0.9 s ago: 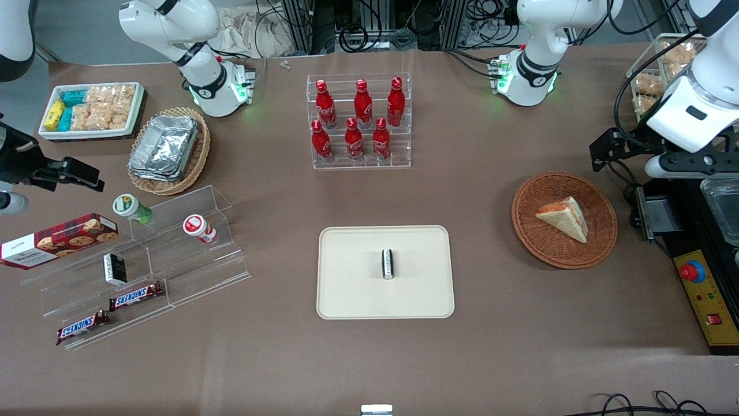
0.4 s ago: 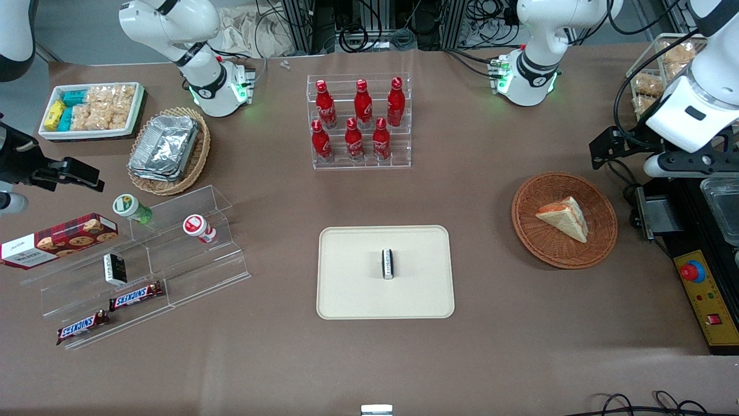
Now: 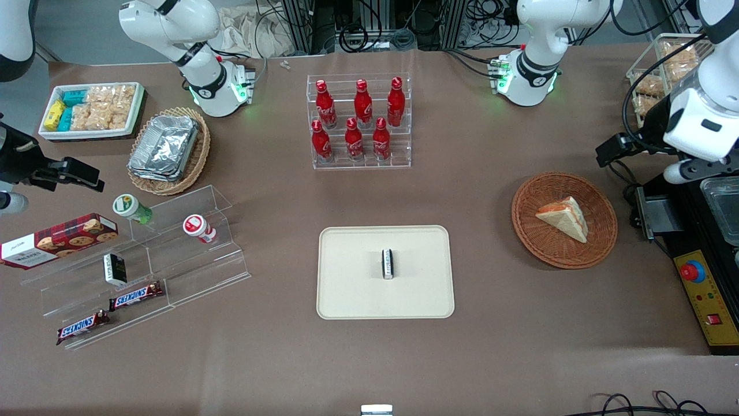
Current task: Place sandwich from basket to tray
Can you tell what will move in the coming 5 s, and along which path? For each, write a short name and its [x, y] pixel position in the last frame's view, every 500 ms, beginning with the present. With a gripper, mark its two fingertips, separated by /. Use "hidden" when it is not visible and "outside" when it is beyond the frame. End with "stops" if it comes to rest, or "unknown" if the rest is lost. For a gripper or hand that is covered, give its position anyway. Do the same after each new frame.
triangular sandwich: [565, 218] [565, 218] [565, 218] [565, 218] [565, 218] [565, 218] [568, 220] [560, 220] [546, 220] [531, 221] [490, 245]
gripper: [600, 164]/[644, 153] [595, 175]/[626, 150] [578, 181]/[596, 151] [576, 196]/[588, 168] [570, 211]/[580, 184] [564, 218]/[574, 191] [563, 220]/[569, 205] [573, 221]/[577, 213] [563, 202]/[570, 198] [526, 203]/[534, 202] [480, 227]/[487, 227]

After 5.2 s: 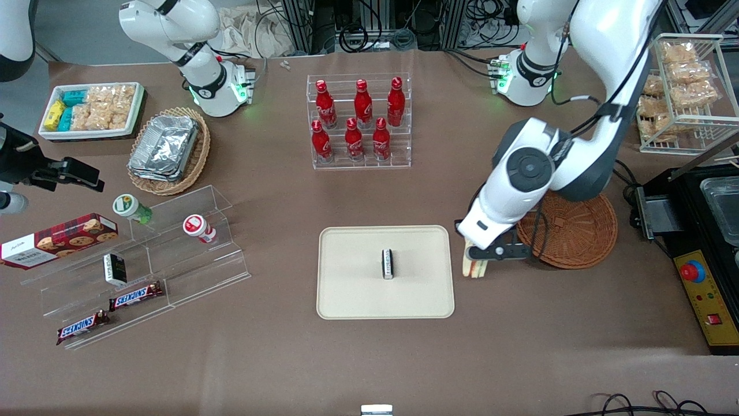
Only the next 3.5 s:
triangular sandwich: [475, 254] [447, 267] [439, 270] stops
gripper: [471, 237]/[479, 236] [445, 252]/[452, 251] [436, 260]/[443, 260] [431, 263]/[444, 262] [425, 266]/[455, 262] [431, 251]/[466, 243] [502, 207]/[542, 202] [585, 172]/[631, 170]

